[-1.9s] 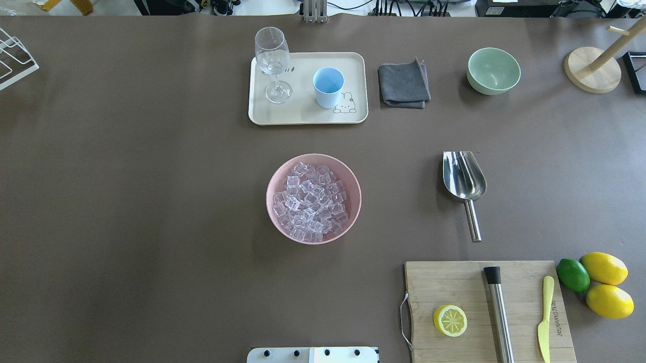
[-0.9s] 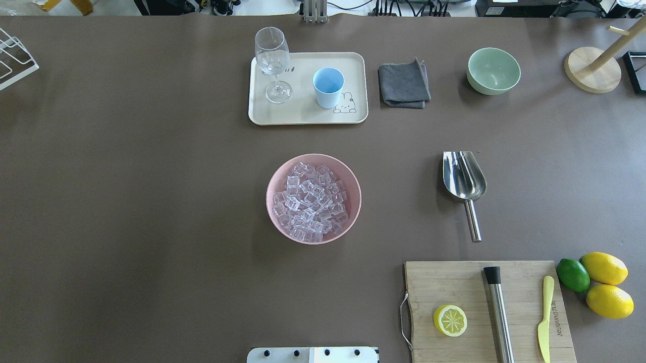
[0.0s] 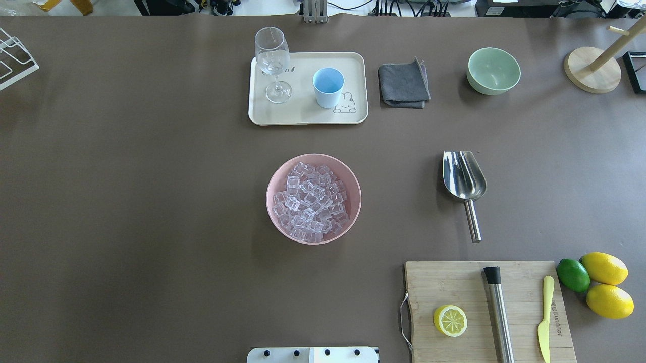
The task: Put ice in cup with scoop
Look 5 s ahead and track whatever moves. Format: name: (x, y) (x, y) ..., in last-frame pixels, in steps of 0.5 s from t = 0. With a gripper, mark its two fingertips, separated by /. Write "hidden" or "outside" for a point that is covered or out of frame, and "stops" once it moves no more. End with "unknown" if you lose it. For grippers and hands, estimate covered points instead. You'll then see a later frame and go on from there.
robot's left gripper: outside outside outside (9, 139)/(34, 159) (74, 160)/(87, 188) (110, 174)/(119, 206) (145, 179)/(151, 214) (178, 192)/(182, 230) (206, 208)/(209, 247) (220, 191)/(225, 227) (232, 179)/(235, 216)
robot's right gripper: outside outside (570, 161)/(614, 165) (487, 198)/(531, 202) (466, 221)/(507, 221) (460, 231)/(498, 231) (458, 235)/(495, 234) (459, 235)/(491, 234) (457, 231)/(489, 230) (459, 230)/(486, 229) (468, 230)/(476, 230)

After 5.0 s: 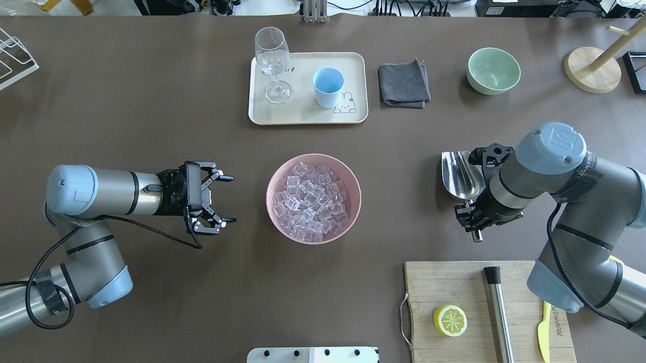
metal scoop: (465, 189) (476, 174) (487, 152) (499, 130) (500, 137) (480, 142) (417, 189) hidden (376, 178) (371, 195) (361, 203)
robot's left gripper: (232, 179)/(235, 216) (242, 178)/(245, 215) (245, 183)/(249, 219) stops
robot's right gripper: (468, 230)/(476, 230) (476, 219)/(485, 219) (516, 177)/(524, 174) (532, 171)/(538, 165) (542, 168)/(547, 161) (500, 199)/(504, 191) (447, 229)/(451, 219) (428, 220)/(433, 211) (418, 216)/(423, 206) (407, 222)/(412, 213) (403, 228)/(408, 218)

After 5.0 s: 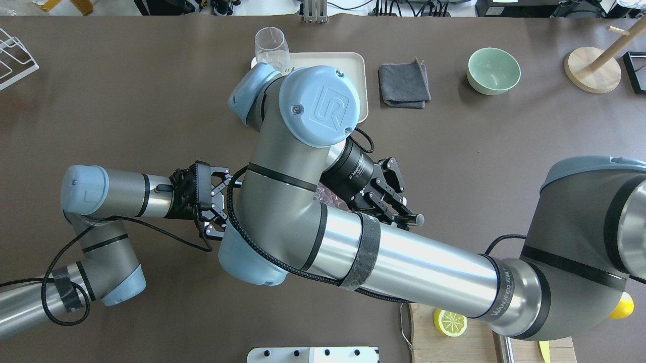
metal scoop: (361, 203) (357, 203) (344, 203) (330, 203) (316, 203) (319, 203) (321, 208) (325, 213) (322, 214) (315, 214) (317, 218)
pink bowl of ice: (313, 199) (313, 199) (311, 198) (310, 197) (308, 197) (311, 198) (309, 198) (313, 197) (310, 202) (303, 201) (299, 198)
small heap of clear ice cubes: hidden hidden hidden hidden (283, 194) (290, 195) (294, 202) (301, 207) (300, 208) (295, 210) (296, 213)
clear ice cube: hidden hidden hidden hidden (255, 201) (256, 212) stops
robot's left gripper: (246, 184)/(249, 221) (246, 184)/(249, 221) (246, 184)/(249, 221) (246, 183)/(249, 220) (247, 182)/(250, 218) (248, 180)/(252, 216) (244, 175)/(248, 210) (245, 171)/(248, 206) (247, 170)/(250, 206) (241, 167)/(244, 202) (237, 164)/(239, 199)
robot's right gripper: (403, 228)/(408, 218) (401, 229)/(405, 219) (385, 224)/(389, 215) (373, 223)/(377, 214) (376, 221)/(379, 213) (375, 221)/(377, 212) (373, 222)/(375, 213) (376, 224)/(378, 215) (371, 227)/(372, 219) (365, 232)/(367, 223) (370, 237)/(371, 227)

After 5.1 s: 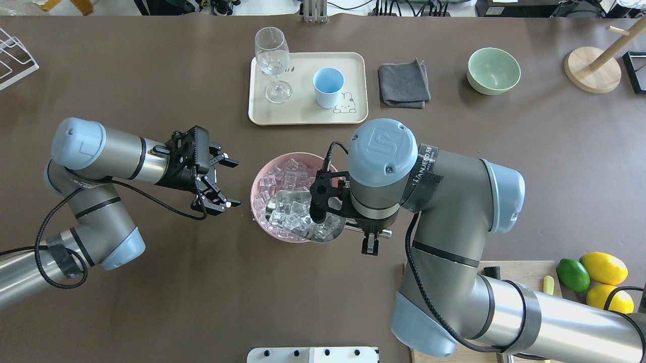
metal scoop: (318, 219) (322, 217) (358, 168) (397, 138) (415, 130) (416, 125) (390, 110) (366, 102) (346, 97) (339, 90) (336, 89)
small heap of clear ice cubes: (297, 214) (301, 212) (340, 159) (385, 125) (407, 116) (410, 111) (383, 98) (359, 88) (341, 80) (333, 74) (331, 74)
robot's left gripper: (237, 164)/(239, 199) (238, 166)/(239, 202) (226, 173)/(228, 209) (200, 174)/(204, 210) (163, 172)/(171, 207) (121, 170)/(134, 203) (46, 168)/(68, 193) outside/(6, 184) outside outside outside
robot's right gripper: (371, 238)/(372, 228) (385, 228)/(387, 218) (417, 196)/(423, 188) (437, 181)/(446, 176) (433, 184)/(443, 181) (429, 180)/(439, 178) (406, 170)/(417, 168) (370, 159)/(380, 158) (351, 146)/(362, 145) (345, 135)/(354, 134) (340, 139)/(350, 138)

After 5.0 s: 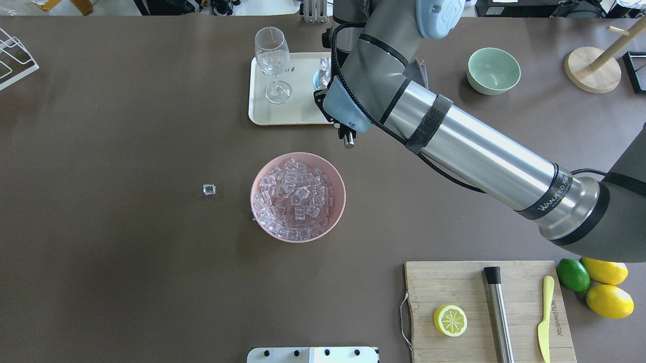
metal scoop: (336, 89) (332, 93) (329, 91) (326, 88) (324, 85) (323, 83) (322, 81) (323, 82) (325, 85) stops
robot's right gripper: (340, 139)/(350, 138) (335, 142)/(345, 143) (329, 144)/(339, 145) (322, 133)/(332, 135) (310, 127)/(320, 130) (306, 125)/(316, 128) (310, 114)/(320, 118) (313, 111)/(323, 116) (319, 119)/(329, 124) stops

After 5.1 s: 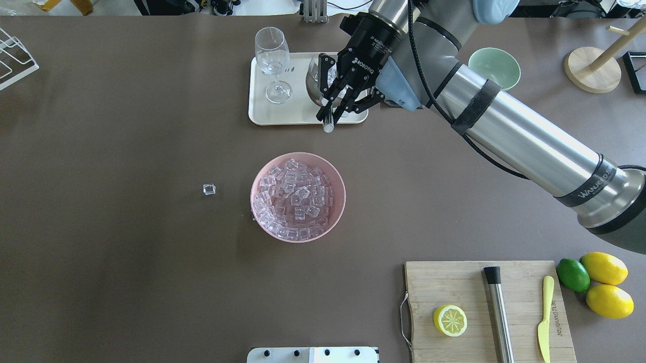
metal scoop: (325, 87) (327, 84) (325, 83) (325, 83) (330, 86) (331, 87) (333, 88) (357, 97) (422, 126) (450, 165) (471, 194)
robot's right gripper: (317, 119)/(327, 125) (322, 115)/(331, 121) (319, 113)/(328, 118) (320, 111)/(328, 118) (323, 112)/(331, 119) (323, 111)/(330, 118) (327, 117)/(336, 124) (356, 135)/(365, 139) (419, 172)/(428, 173) (458, 211)/(467, 210) (483, 242)/(492, 241)

